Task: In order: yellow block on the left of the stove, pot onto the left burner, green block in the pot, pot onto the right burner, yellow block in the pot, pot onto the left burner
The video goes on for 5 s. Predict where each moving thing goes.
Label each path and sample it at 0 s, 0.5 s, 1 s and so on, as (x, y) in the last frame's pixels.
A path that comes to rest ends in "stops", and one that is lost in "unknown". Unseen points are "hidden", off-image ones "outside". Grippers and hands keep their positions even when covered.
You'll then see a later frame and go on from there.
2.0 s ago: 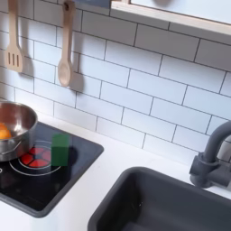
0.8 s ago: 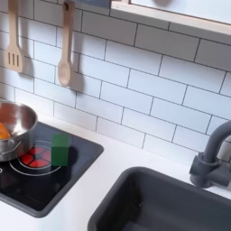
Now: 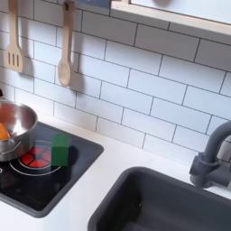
gripper: outside outside outside outside (15, 148) (30, 149) (36, 150) (37, 150) (38, 148) (48, 150) (59, 153)

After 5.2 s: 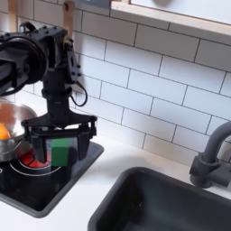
gripper: (62, 152) (65, 141) (66, 139) (63, 137) (62, 136) (55, 136) (55, 139) (54, 140) (54, 141) (52, 145) (52, 148)

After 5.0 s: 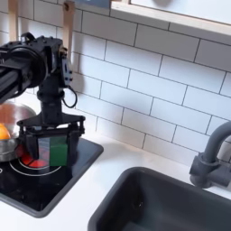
green block: (58, 150) (55, 150) (53, 150) (54, 151) (56, 153) (59, 156) (63, 150) (60, 140) (53, 134) (45, 130) (38, 125)
gripper: (52, 148) (52, 148) (51, 148) (53, 150) (55, 150) (59, 156) (63, 149) (59, 136) (50, 129) (40, 121) (36, 121)

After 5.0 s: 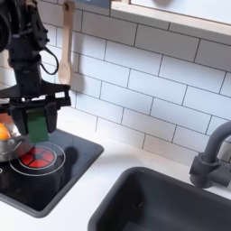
green block: (38, 125) (30, 123) (21, 116) (12, 110) (5, 112) (1, 115) hidden hidden hidden hidden (0, 138)
orange toy pepper: (3, 133) (3, 133) (3, 133) (3, 133) (3, 133) (3, 133) (3, 133) (3, 133) (3, 133) (3, 133) (8, 132)
gripper: (36, 121) (30, 121) (24, 113) (13, 105) (3, 107) outside outside outside outside outside outside

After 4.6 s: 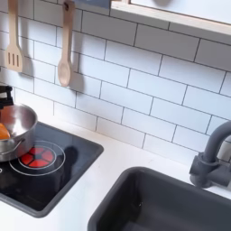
orange toy pepper: (3, 133) (9, 132) (7, 134) stops
gripper: outside outside outside outside outside outside outside outside (6, 132) (22, 140) (27, 149)

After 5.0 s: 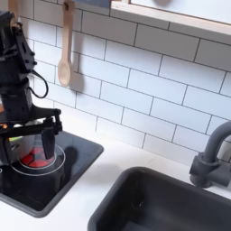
gripper: (27, 149) (27, 151) (20, 138) (6, 129) outside outside outside outside outside outside outside

